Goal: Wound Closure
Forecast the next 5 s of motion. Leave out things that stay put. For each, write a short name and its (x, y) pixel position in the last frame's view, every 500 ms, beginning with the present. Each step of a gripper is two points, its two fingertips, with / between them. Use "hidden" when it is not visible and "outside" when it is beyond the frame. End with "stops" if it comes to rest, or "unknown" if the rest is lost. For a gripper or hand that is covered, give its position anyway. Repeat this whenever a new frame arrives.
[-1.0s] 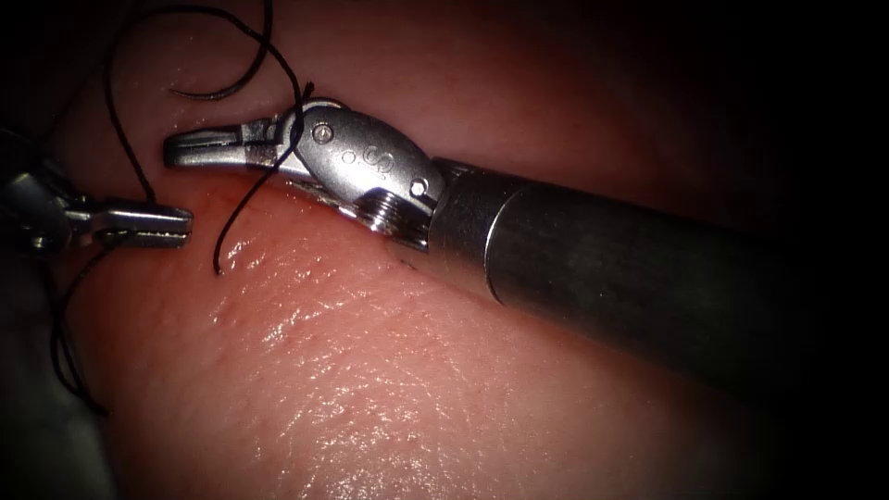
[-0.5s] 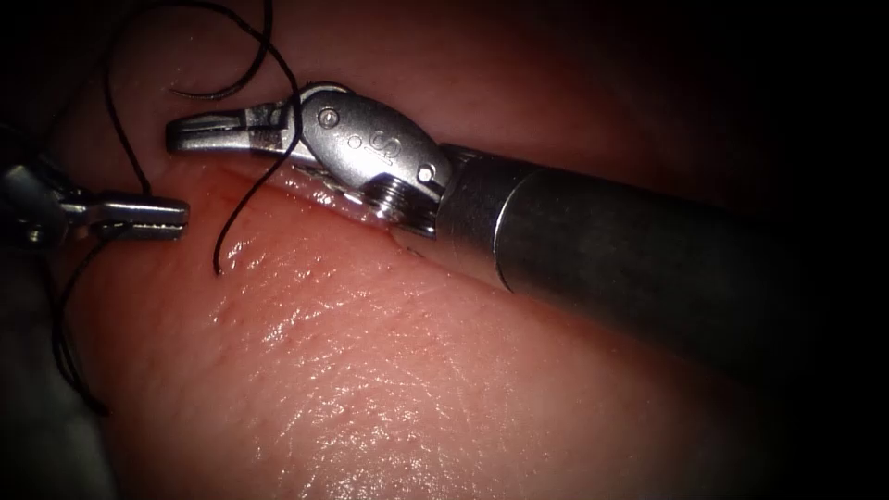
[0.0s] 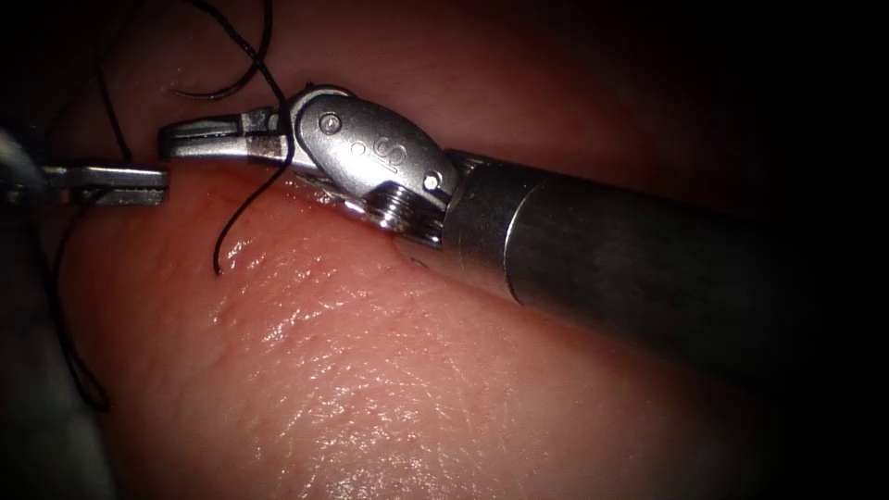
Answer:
black suture thread: (139, 174) (144, 172) (163, 191) (171, 198) (174, 196) (172, 189) (166, 179) (161, 169) (165, 171) (169, 172) (176, 180)
left gripper: (168, 178)/(164, 197) (195, 168)/(195, 187) (231, 197)/(228, 216) (254, 208)/(249, 228) (255, 226)/(249, 247) (240, 205)/(235, 228) (219, 156)/(214, 181) (199, 107)/(193, 135) (219, 99)/(215, 124) (240, 92)/(236, 112) (249, 137)/(244, 157)
right gripper: (160, 147)/(161, 132) (153, 150)/(154, 136) (134, 143)/(135, 127) (114, 121)/(115, 103) (105, 101)/(137, 32) (115, 126)/(150, 30) (134, 179)/(150, 80) (154, 232)/(150, 131) (183, 249)/(173, 143) (211, 265)/(196, 156) (227, 225)/(220, 121)

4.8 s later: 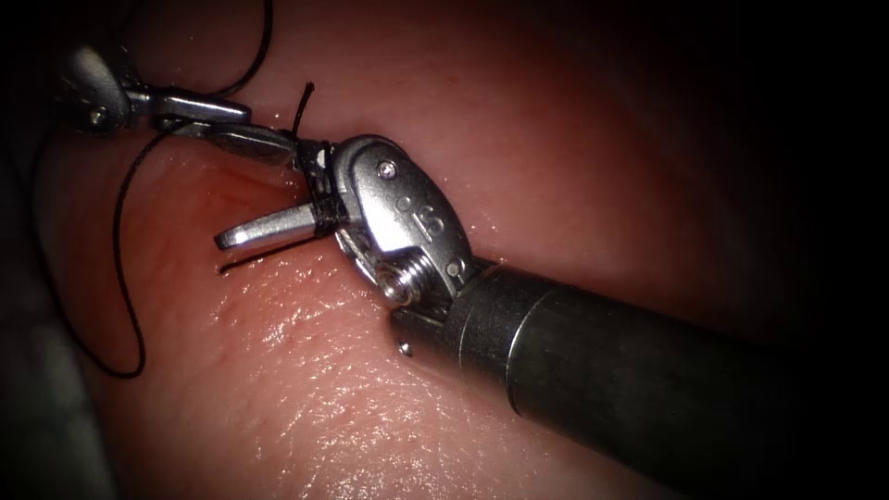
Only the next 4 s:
black suture thread: (175, 176) (178, 185) (181, 203) (182, 205) (183, 208) (187, 205) stops
left gripper: (250, 114)/(244, 133) (249, 171)/(243, 192) (268, 228)/(264, 249) (271, 219)/(266, 239) (273, 210)/(268, 228) (285, 196)/(280, 215) (301, 177)/(296, 197) (297, 182)/(292, 201) (292, 187)/(288, 207)
right gripper: (218, 243)/(207, 133) (240, 197)/(240, 103) (229, 196)/(235, 110) (234, 180)/(267, 111) (238, 164)/(299, 112) (253, 151)/(321, 114) (257, 130)/(322, 98) (283, 113)/(316, 97) (303, 104)/(313, 99)

